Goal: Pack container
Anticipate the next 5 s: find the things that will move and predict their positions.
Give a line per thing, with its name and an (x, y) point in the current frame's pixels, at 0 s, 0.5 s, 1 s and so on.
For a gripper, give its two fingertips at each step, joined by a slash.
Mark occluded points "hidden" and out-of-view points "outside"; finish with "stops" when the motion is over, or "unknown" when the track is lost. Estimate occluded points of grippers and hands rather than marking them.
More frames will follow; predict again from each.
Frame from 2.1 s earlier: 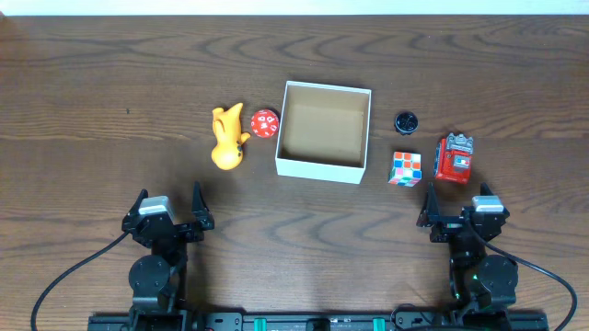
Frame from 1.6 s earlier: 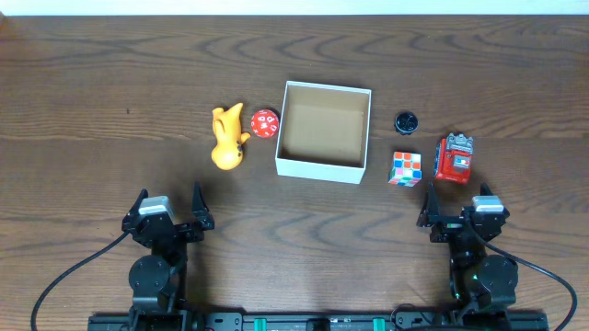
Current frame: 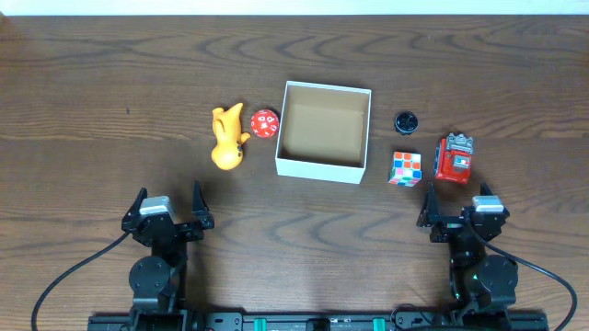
robot's left gripper: (145, 188)/(195, 182) (106, 160)/(166, 151) (120, 66)/(178, 64) (133, 69)/(187, 69) stops
robot's right gripper: (430, 184)/(481, 184) (430, 184)/(481, 184) (430, 184)/(480, 184) (430, 184)/(480, 184) (430, 184)/(480, 184) (430, 184)/(480, 184) (430, 184)/(480, 184) (464, 170)/(511, 185) (485, 90)/(540, 111) (487, 116)/(538, 136) (477, 124)/(525, 140)

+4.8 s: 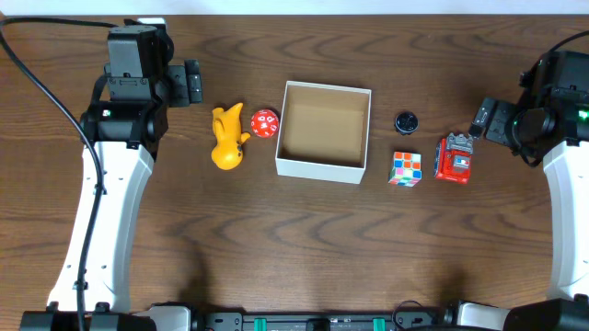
red toy truck: (454, 158) (454, 158) (454, 158) (454, 158) (454, 158) (454, 157) (455, 152) (417, 129) (373, 105) (331, 82) (332, 91)
robot's right gripper: (478, 120)/(526, 138) (463, 132)/(510, 145) (443, 138)/(487, 147) (439, 145)/(482, 152) (434, 154)/(476, 161) (440, 153)/(468, 158) (443, 151)/(468, 155) (426, 87)/(453, 88) (338, 62)/(364, 56) (318, 84)/(339, 66) (323, 90)/(338, 65)

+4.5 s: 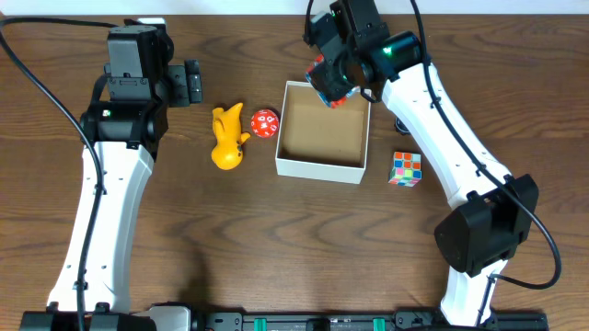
red toy truck: (331, 82) (332, 90) (333, 99) (334, 108) (335, 110) (336, 112) (335, 114) (329, 114) (324, 113) stops
robot's right gripper: (316, 82)/(338, 65) (323, 90)/(338, 66) (324, 109)/(337, 85) (323, 117)/(335, 94) (324, 118)/(335, 94) (326, 126)/(336, 103) (324, 126)/(339, 93) (317, 98)/(332, 72) (311, 88)/(312, 87) (314, 98)/(314, 98) (318, 104)/(318, 104)

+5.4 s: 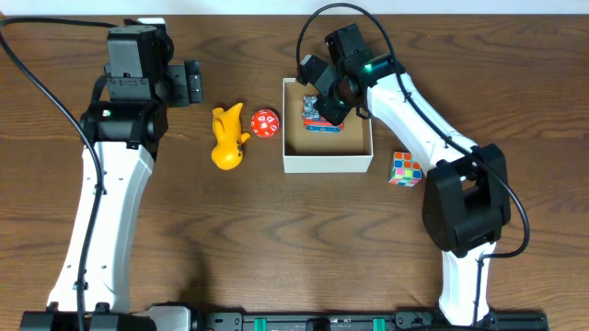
red toy truck: (323, 113) (323, 113) (326, 113) (331, 113) (329, 116) (324, 120) (327, 120) (330, 120) (335, 117) (341, 111) (341, 111)
robot's right gripper: (323, 105)/(323, 105) (327, 98)/(327, 98) (327, 100)/(327, 100) (342, 102)/(342, 102) (345, 84)/(345, 84) (313, 92)/(313, 92) (303, 106)/(303, 106) (298, 125)/(298, 125) (314, 126)/(314, 126) (313, 97)/(313, 97) (309, 102)/(309, 102)

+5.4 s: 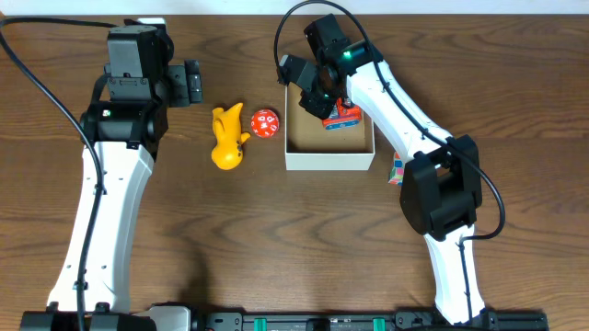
robot's right gripper: (307, 103)/(307, 103) (318, 101)/(318, 101) (330, 93)/(330, 93) (305, 82)/(305, 82) (308, 99)/(308, 99) (323, 99)/(323, 99) (336, 102)/(336, 102) (330, 91)/(334, 84) (353, 56)/(380, 40) (394, 85)/(436, 87) (405, 95)/(454, 101)

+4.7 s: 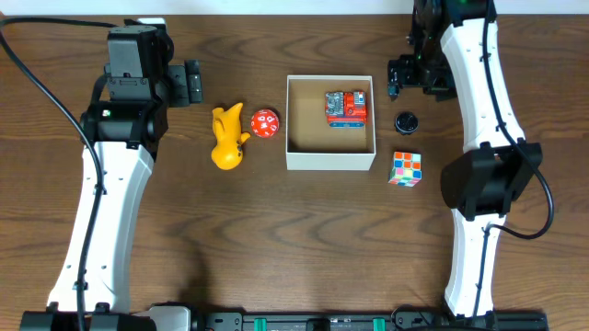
multicolored puzzle cube: (405, 169) (405, 169) (405, 169) (405, 169) (405, 169) (405, 169) (403, 169) (402, 159) (383, 119) (348, 62) (312, 83)
robot's right gripper: (393, 97)/(435, 100) (437, 106)/(491, 118) (420, 153)/(468, 166) (398, 162)/(439, 170) (395, 157)/(431, 163) (387, 165)/(422, 169) (386, 168)/(413, 171) (389, 169)/(411, 171) (390, 101)/(414, 102) (335, 51)/(360, 46) (298, 90)/(320, 83)

